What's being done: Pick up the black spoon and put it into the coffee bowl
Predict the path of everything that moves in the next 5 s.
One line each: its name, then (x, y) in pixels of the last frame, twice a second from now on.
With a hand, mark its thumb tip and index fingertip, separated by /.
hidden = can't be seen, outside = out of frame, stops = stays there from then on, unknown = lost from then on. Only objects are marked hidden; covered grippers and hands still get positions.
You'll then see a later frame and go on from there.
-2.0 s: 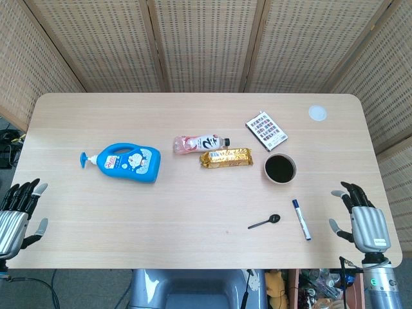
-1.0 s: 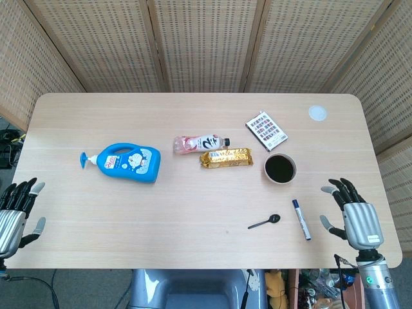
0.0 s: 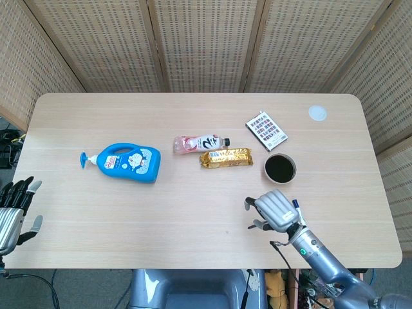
black plastic spoon: (265, 221) (265, 221) (265, 221) (265, 221) (265, 221) (265, 221) (265, 221) (262, 218) (263, 221) (261, 217) (259, 207)
left robot hand: (41, 216)/(41, 182) (41, 216)/(41, 182) (41, 217)/(42, 182) (40, 217)/(41, 183) (39, 218)/(39, 184) (38, 218)/(38, 184) stops
right robot hand: (254, 221)/(247, 209) (248, 225)/(242, 216) (253, 226)/(248, 219) (254, 225)/(250, 220) (255, 226)/(251, 221) (254, 226)/(251, 222) (254, 227)/(251, 223) (254, 228)/(250, 224) (253, 230)/(250, 226) (251, 226)/(248, 222) (249, 216)/(247, 212)

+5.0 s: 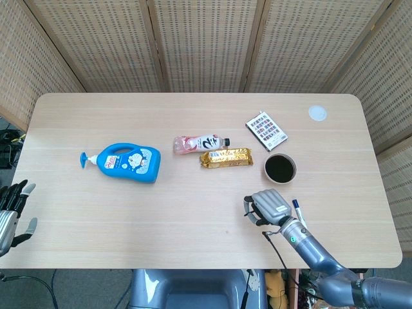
black plastic spoon: (259, 207) (257, 193) (262, 175) (268, 164) (276, 162) (278, 167) (275, 167) (276, 165) (274, 167) (273, 167) (274, 170)
right robot hand: (249, 216)/(247, 212) (248, 197)/(245, 194) (253, 176)/(251, 172) (260, 162)/(259, 157) (270, 159)/(269, 155) (272, 164)/(272, 160) (269, 164)/(268, 159) (270, 161)/(269, 157) (267, 165)/(266, 160) (266, 164)/(265, 159) (267, 167)/(267, 164)

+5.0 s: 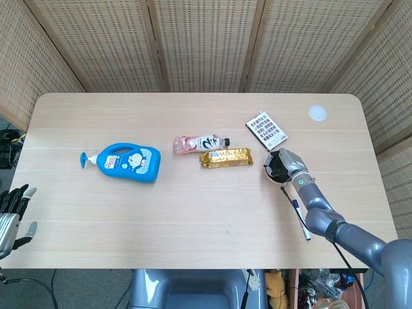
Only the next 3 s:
right robot hand: (267, 167)/(267, 164) (268, 162)/(267, 157) (276, 164)/(276, 160) (276, 170)/(277, 154) (279, 165)/(281, 147) (305, 174)/(308, 154) (316, 208)/(318, 177)

